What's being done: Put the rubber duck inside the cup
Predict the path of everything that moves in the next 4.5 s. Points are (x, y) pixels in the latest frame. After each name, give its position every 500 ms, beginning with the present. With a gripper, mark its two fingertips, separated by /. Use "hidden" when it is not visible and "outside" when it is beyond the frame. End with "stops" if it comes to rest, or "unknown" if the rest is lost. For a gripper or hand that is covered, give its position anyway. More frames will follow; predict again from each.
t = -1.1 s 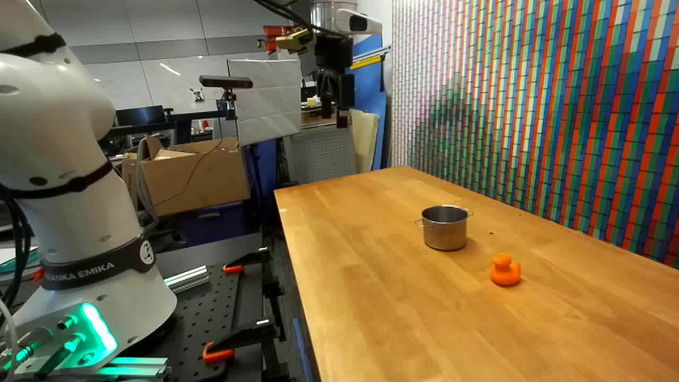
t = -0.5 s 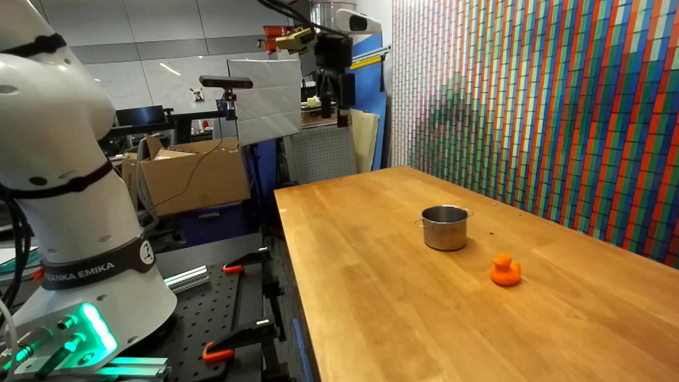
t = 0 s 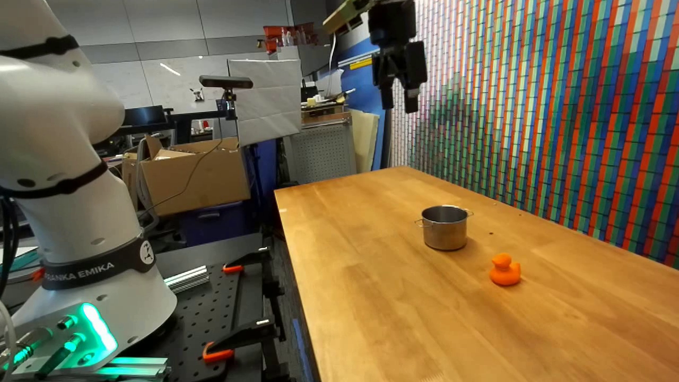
orange rubber duck: (505, 271) (505, 271) (505, 271) (505, 271) (505, 271) (507, 271) (510, 267) (485, 214) (459, 198) (445, 189)
gripper: (412, 112)/(389, 110) (509, 128)/(473, 127) (513, 199)/(483, 188) (521, 246)/(491, 230) (516, 263)/(488, 244) (512, 271)/(493, 259) (513, 275)/(504, 269) (483, 215)/(477, 211) (448, 185)/(443, 181) (445, 200)/(440, 195)

